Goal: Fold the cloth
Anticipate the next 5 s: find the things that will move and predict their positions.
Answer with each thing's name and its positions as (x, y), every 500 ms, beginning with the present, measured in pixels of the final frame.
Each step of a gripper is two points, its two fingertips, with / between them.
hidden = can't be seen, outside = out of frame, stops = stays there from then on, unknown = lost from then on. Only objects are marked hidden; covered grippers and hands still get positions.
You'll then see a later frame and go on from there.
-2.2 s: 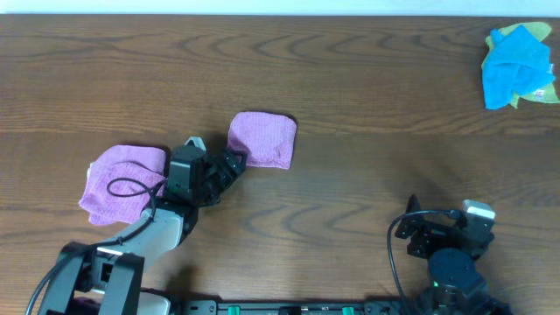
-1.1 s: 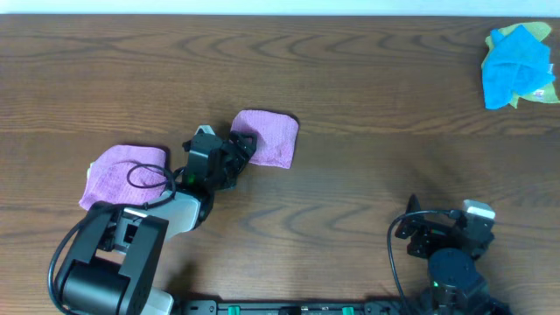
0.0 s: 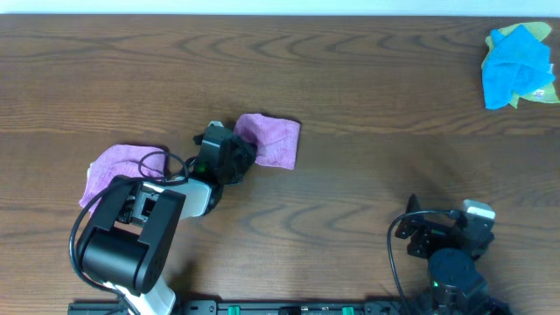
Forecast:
folded purple cloth: (267, 141) (255, 136) (220, 132) (195, 143) (169, 155) (144, 156) (135, 154) (135, 150) (136, 149) (139, 161) (134, 165)
robot's left gripper: (254, 147)/(254, 147) (242, 132)/(242, 131) (214, 129)/(214, 129) (193, 139)/(194, 139) (166, 157)/(167, 157) (144, 161)/(145, 160) (124, 153)/(125, 153) (129, 149)/(129, 148) (136, 148)/(136, 147) (133, 166)/(133, 165) (122, 177)/(122, 176)

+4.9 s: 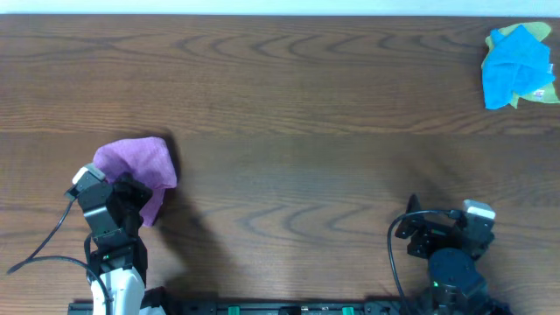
robot's left gripper: (125, 176)/(125, 175) (113, 182)/(117, 176) (102, 194)/(122, 166) (100, 202)/(123, 169) (99, 205)/(122, 173) (104, 186)/(130, 158) (114, 150)/(140, 133) (123, 132)/(154, 129) (159, 191)/(184, 181) (140, 197)/(185, 198) (131, 199)/(180, 203)

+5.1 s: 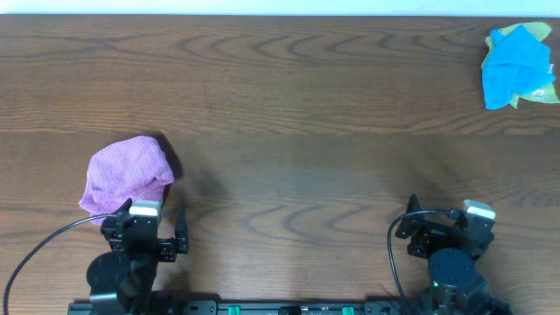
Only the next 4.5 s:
robot's left gripper: (134, 200)/(182, 205) (144, 208)/(188, 211) stops
robot's right gripper: (413, 196)/(463, 210) (413, 196)/(463, 210) (413, 196)/(463, 210) (413, 196)/(463, 210) (413, 197)/(462, 209) (395, 210)/(442, 209) (390, 215)/(436, 213) (397, 214)/(442, 215) stops

